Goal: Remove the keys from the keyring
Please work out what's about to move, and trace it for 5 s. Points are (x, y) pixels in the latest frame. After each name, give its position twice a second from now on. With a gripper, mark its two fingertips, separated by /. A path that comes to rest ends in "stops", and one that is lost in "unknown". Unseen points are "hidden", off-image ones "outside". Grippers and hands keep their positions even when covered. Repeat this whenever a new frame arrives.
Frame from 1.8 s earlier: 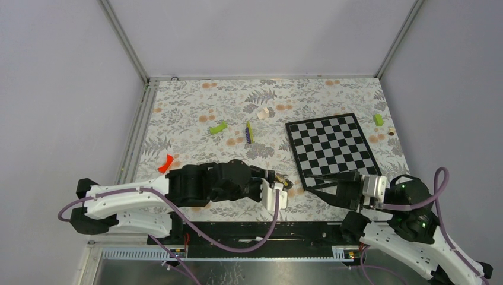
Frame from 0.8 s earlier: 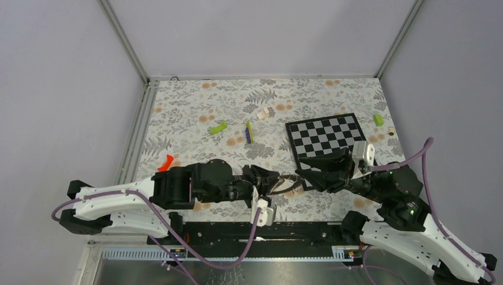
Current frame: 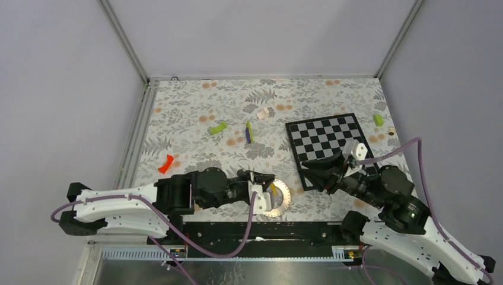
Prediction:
large metal keyring with keys: (273, 196) (270, 194) (267, 192) (266, 191) (266, 191) (267, 191) (264, 174) (266, 163) (275, 176) (281, 200) (280, 194)
yellow-headed key: (273, 189) (267, 180) (261, 171) (261, 168) (261, 169) hidden hidden hidden (272, 150) (274, 176) (274, 181)
black-headed key: hidden hidden (242, 183) (242, 183) (242, 183) (242, 183) (256, 182) stops
robot's left gripper: (275, 176)/(275, 179) (251, 152)/(264, 163) (222, 149)/(238, 149) (215, 155)/(233, 154) (211, 158)/(229, 158) (209, 159)/(227, 159) (209, 159)/(227, 159) (206, 147)/(223, 149) (228, 145)/(240, 154) (240, 148)/(248, 159) (251, 155)/(255, 169)
robot's right gripper: (297, 169)/(300, 162) (295, 170)/(300, 165) (271, 175)/(280, 172) (248, 162)/(265, 161) (256, 166)/(268, 166) (262, 166)/(263, 166) (256, 151)/(256, 151) (268, 143)/(268, 143) (270, 152)/(270, 152) (270, 176)/(270, 176) (270, 180)/(270, 180)

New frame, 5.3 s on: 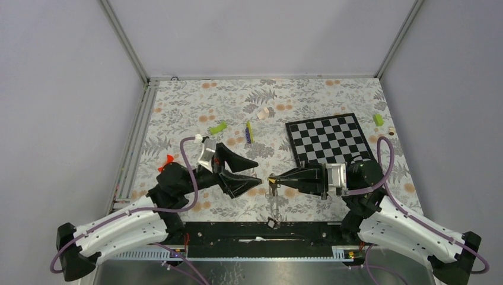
large metal keyring with keys: (273, 198) (277, 198) (280, 198) (274, 205) (281, 204) (299, 209) (292, 205) (283, 199) (287, 201) (274, 209) (278, 201)
yellow-headed key: (273, 181) (273, 184) (274, 188) (274, 189) (274, 190) (274, 190) (279, 191) (279, 191) (277, 192) stops
robot's left gripper: (259, 164)/(261, 179) (266, 167)/(271, 186) (269, 168)/(273, 187) (275, 178)/(275, 200) (281, 180)/(281, 199) (281, 191)/(281, 191) (274, 190)/(274, 190) (277, 187)/(277, 194) (280, 184)/(281, 196) (282, 188)/(281, 201) (273, 188)/(270, 206)
robot's right gripper: (270, 179)/(270, 179) (271, 185)/(271, 185) (272, 188)/(272, 188) (272, 189)/(272, 189) (271, 189)/(271, 189) (272, 190)/(272, 190) (277, 190)/(277, 190) (276, 190)/(276, 190) (274, 192)/(274, 192) stops

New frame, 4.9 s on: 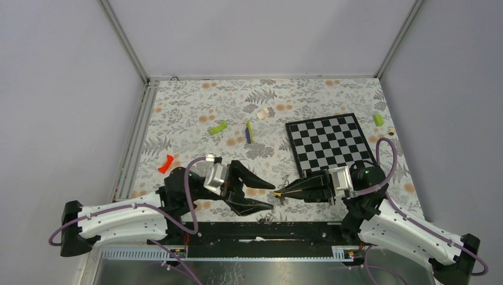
large metal keyring with keys: (279, 200) (276, 207) (282, 210) (285, 211) (278, 210) (282, 212) stops
robot's left gripper: (276, 189)/(274, 206) (272, 185)/(272, 198) (278, 180)/(278, 192) (283, 183)/(284, 195) (284, 187)/(283, 200) stops

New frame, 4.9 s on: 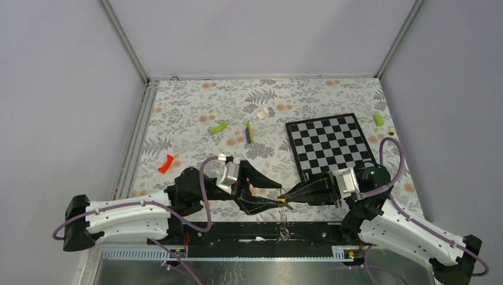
large metal keyring with keys: (283, 210) (284, 209) (284, 208) (283, 207) (281, 207) (280, 207) (276, 207) (276, 204) (275, 199) (272, 196) (272, 192)
robot's left gripper: (283, 188)/(282, 204) (282, 187)/(281, 203) (281, 188)/(280, 204) (282, 187)/(282, 203) (284, 190)/(284, 201) (283, 196)/(283, 196) (278, 197)/(278, 197) (278, 199)/(278, 199) (274, 195)/(274, 195) (267, 189)/(267, 189) (269, 185)/(269, 185)
robot's right gripper: (279, 199)/(279, 199) (279, 200)/(279, 200) (279, 200)/(279, 200) (278, 199)/(278, 199) (277, 199)/(277, 199) (278, 197)/(278, 197) (281, 200)/(279, 194) (285, 202)/(284, 192) (285, 196)/(285, 186) (279, 195)/(279, 186) (276, 195)/(275, 186)

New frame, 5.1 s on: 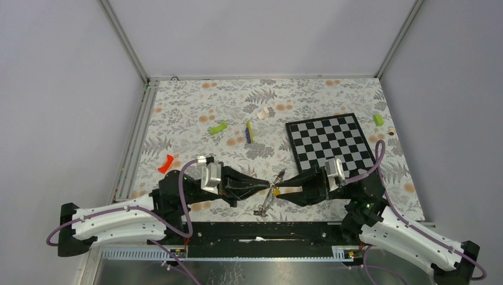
yellow-headed key: (277, 192) (277, 190) (277, 189) (278, 188) (280, 190) hidden hidden (288, 193) hidden hidden hidden
robot's right gripper: (276, 195)/(275, 184) (274, 193)/(273, 184) (273, 190)/(273, 187) (277, 188)/(277, 187) (278, 188)/(278, 187) (277, 191)/(276, 190) (279, 191)/(279, 190) (279, 185)/(279, 184) (279, 180)/(279, 179) (280, 178)/(280, 177) (285, 184)/(285, 183)

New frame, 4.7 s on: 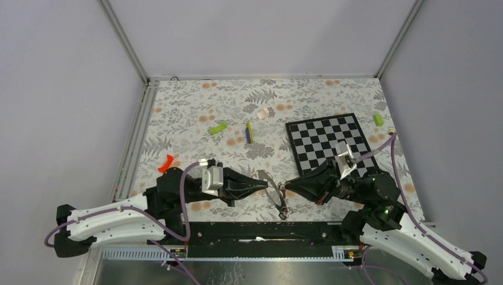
large metal keyring with keys: (273, 193) (275, 192) (276, 192) (276, 193) (276, 194) (275, 194) (275, 195) (278, 195) (281, 192) (280, 200) (279, 206)
robot's left gripper: (268, 185)/(268, 185) (270, 187)/(270, 187) (268, 184)/(268, 193) (272, 182)/(273, 196) (274, 178)/(275, 194) (280, 177)/(281, 197) (283, 179)/(283, 194) (283, 189)/(283, 190) (283, 192)/(283, 193) (283, 189)/(283, 201) (282, 189)/(281, 203)
robot's right gripper: (284, 183)/(284, 182) (284, 186)/(284, 185) (285, 192)/(284, 191) (283, 182)/(283, 181) (283, 180)/(283, 179) (282, 180)/(282, 179) (282, 180)/(282, 179) (284, 179)/(284, 178) (286, 182)/(286, 181) (287, 190)/(287, 188) (288, 197)/(288, 195)

